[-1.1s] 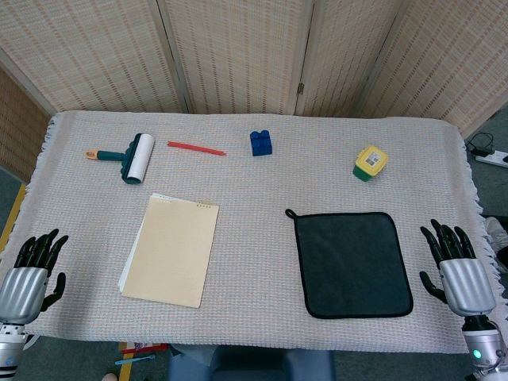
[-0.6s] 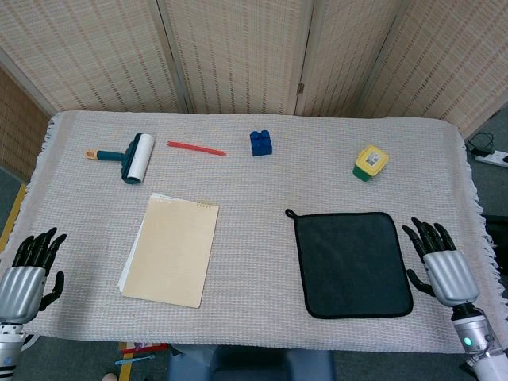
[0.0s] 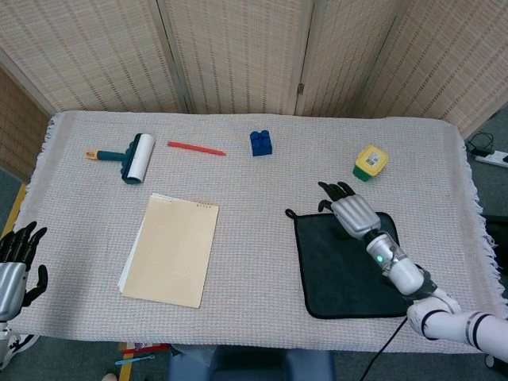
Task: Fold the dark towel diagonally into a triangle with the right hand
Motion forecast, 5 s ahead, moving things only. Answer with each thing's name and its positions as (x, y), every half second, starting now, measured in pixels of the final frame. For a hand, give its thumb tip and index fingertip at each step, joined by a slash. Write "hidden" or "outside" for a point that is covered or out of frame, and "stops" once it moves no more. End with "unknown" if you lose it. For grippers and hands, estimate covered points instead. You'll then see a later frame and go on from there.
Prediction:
dark towel with yellow underside: (352, 264) (352, 264) (352, 264) (352, 264) (352, 264) (352, 264) (356, 269) (362, 275) (367, 279) (372, 280) (373, 281)
left robot hand: (42, 266)/(46, 228) (30, 264)/(33, 225) (25, 263)/(28, 224) (25, 261)/(29, 223) (24, 261)/(30, 223) (22, 261)/(31, 223) (29, 264)/(39, 226) (38, 267)/(48, 229) (40, 266)/(50, 229) (50, 268)/(61, 232) (53, 268)/(64, 232)
right robot hand: (320, 210)/(319, 183) (296, 211)/(292, 184) (290, 212)/(286, 184) (289, 212)/(285, 189) (292, 216)/(289, 205) (294, 217)/(291, 206) (323, 241)/(321, 232) (363, 275)/(362, 267) (384, 291)/(383, 282) (400, 299)/(399, 289) (408, 306)/(405, 293)

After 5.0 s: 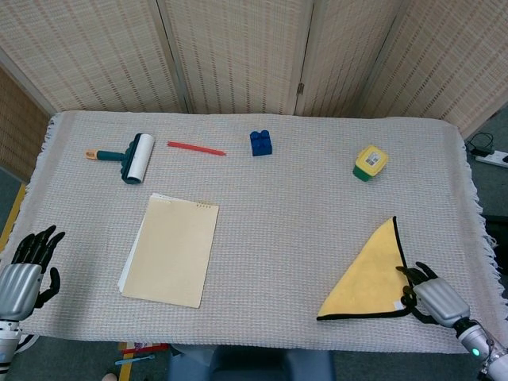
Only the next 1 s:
right robot hand: (407, 306)/(406, 294) (416, 311)/(394, 273) (425, 325)/(406, 296)

